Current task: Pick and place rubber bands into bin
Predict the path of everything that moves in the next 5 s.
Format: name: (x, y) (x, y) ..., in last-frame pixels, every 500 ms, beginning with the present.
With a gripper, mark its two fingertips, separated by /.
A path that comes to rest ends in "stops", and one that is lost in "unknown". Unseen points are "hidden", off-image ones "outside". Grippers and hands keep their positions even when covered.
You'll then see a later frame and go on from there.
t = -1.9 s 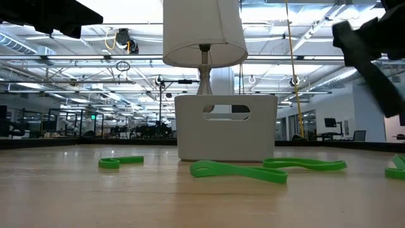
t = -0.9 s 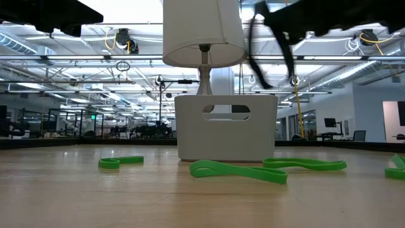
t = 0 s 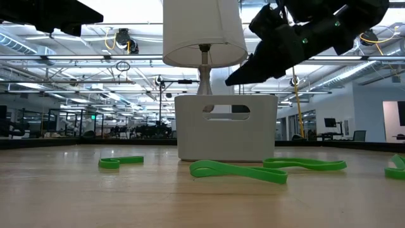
green rubber band: (120, 162) (120, 162) (120, 162) (120, 162) (120, 162) (120, 162) (120, 162) (120, 162) (119, 148) (117, 113) (115, 79)
robot's left gripper: (102, 16)/(100, 15) (102, 20)/(100, 19) (102, 20)/(100, 19) (102, 20)/(100, 19) (112, 34)/(111, 33) (156, 39)/(156, 38) (133, 117)/(140, 106) (127, 158)/(132, 161) (130, 168)/(129, 175) (129, 163)/(129, 163) (129, 72)/(129, 72)
robot's right gripper: (235, 75)/(233, 77) (263, 24)/(260, 26) (303, 27)/(303, 27) (322, 26)/(322, 26) (322, 38)/(322, 38) (321, 37)/(321, 37) (321, 37)/(321, 37) (321, 39)/(321, 39) stops

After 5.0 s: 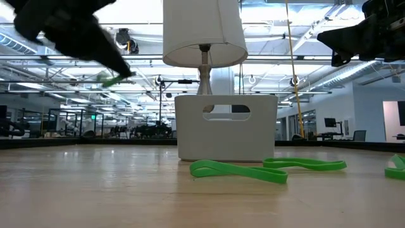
green rubber band: (115, 79) (143, 56) (186, 67) (228, 114) (225, 112) hidden hidden hidden hidden hidden hidden
robot's left gripper: (129, 72)/(129, 72) (138, 61)/(138, 61) (205, 44)/(205, 44) (242, 104)/(242, 104) (228, 92)/(232, 91) (217, 73)/(218, 77) (168, 19)/(168, 19) (126, 31)/(126, 31) (122, 41)/(122, 41) stops
robot's right gripper: (321, 42)/(321, 42) (321, 42)/(321, 42) (321, 41)/(321, 41) (321, 45)/(321, 45) (321, 46)/(321, 46) (321, 47)/(321, 47) (321, 50)/(321, 50) (321, 51)/(321, 51) (321, 51)/(321, 51) (328, 35)/(328, 35) (341, 25)/(341, 26)

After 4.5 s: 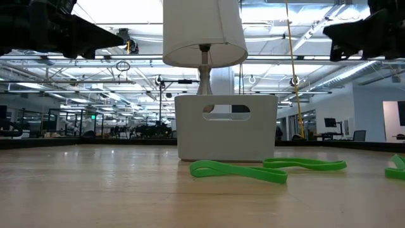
green rubber band: (399, 168) (399, 168) (399, 168) (399, 168) (388, 156) (375, 139) (321, 72) (316, 67) (318, 34) (244, 52) (235, 85)
robot's right gripper: (328, 35)/(328, 35) (341, 25)/(341, 26) outside/(366, 65) outside/(359, 123) outside/(367, 151) (394, 154)/(392, 153) (317, 63)/(317, 63) (323, 67)/(323, 67) (313, 21)/(313, 21) (252, 50)/(252, 50) (240, 75)/(239, 75)

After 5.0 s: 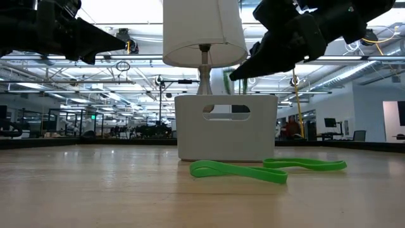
green rubber band: (238, 172) (238, 172) (238, 172) (238, 172) (238, 172) (238, 172) (238, 172) (238, 172) (239, 172) (244, 173) (241, 150)
robot's left gripper: (125, 44)/(125, 44) (125, 44)/(125, 44) (125, 44)/(125, 44) (125, 44)/(125, 44) (125, 45)/(125, 44) (125, 45)/(125, 45) (128, 39)/(128, 39) (190, 10)/(189, 7) (240, 70)/(235, 63) (216, 161)/(205, 177) (211, 172)/(210, 173)
robot's right gripper: (240, 75)/(239, 75) (241, 74)/(237, 76) (253, 56)/(253, 56) (278, 51)/(278, 51) (328, 46)/(328, 46) (347, 48)/(347, 48) (319, 41)/(319, 41) (319, 48)/(319, 48) (318, 40)/(318, 40) stops

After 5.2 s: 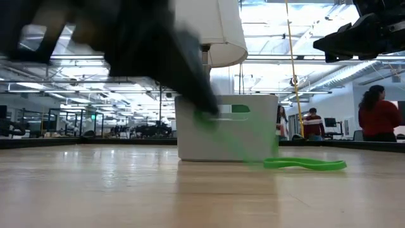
green rubber band: (237, 134) (161, 1) (192, 37) (223, 73) (230, 93) hidden hidden hidden hidden hidden hidden
robot's left gripper: (216, 112)/(216, 113) outside (148, 41)/(148, 41) (211, 55)/(211, 55) (227, 86)/(227, 86) (226, 88)/(227, 82) (188, 27)/(187, 25) (136, 44)/(136, 44) (118, 41)/(118, 41) (101, 41)/(101, 41) (101, 46)/(101, 46)
robot's right gripper: (318, 41)/(318, 41) (318, 42)/(318, 42) (317, 40)/(317, 40) (316, 41)/(316, 41) (315, 43)/(315, 43) (315, 43)/(315, 43) (316, 46)/(316, 46) (316, 53)/(316, 53) (315, 52)/(315, 52) (319, 55)/(319, 55) (319, 52)/(319, 52)

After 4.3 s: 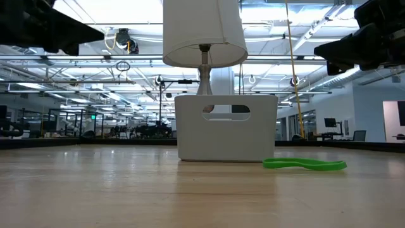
green rubber band: (304, 164) (304, 164) (304, 164) (304, 164) (304, 164) (304, 164) (308, 164) (316, 163) stops
robot's left gripper: (104, 36)/(104, 36) (101, 48)/(101, 48) (101, 46)/(100, 46) stops
robot's right gripper: (319, 50)/(319, 50) (319, 55)/(319, 55) (324, 24)/(324, 24) (325, 34)/(310, 39) (342, 101)/(309, 97) (346, 167)/(321, 156) (347, 183)/(340, 181) (315, 95)/(315, 95) (325, 71)/(323, 72) (321, 143)/(303, 137) (316, 165)/(300, 160)

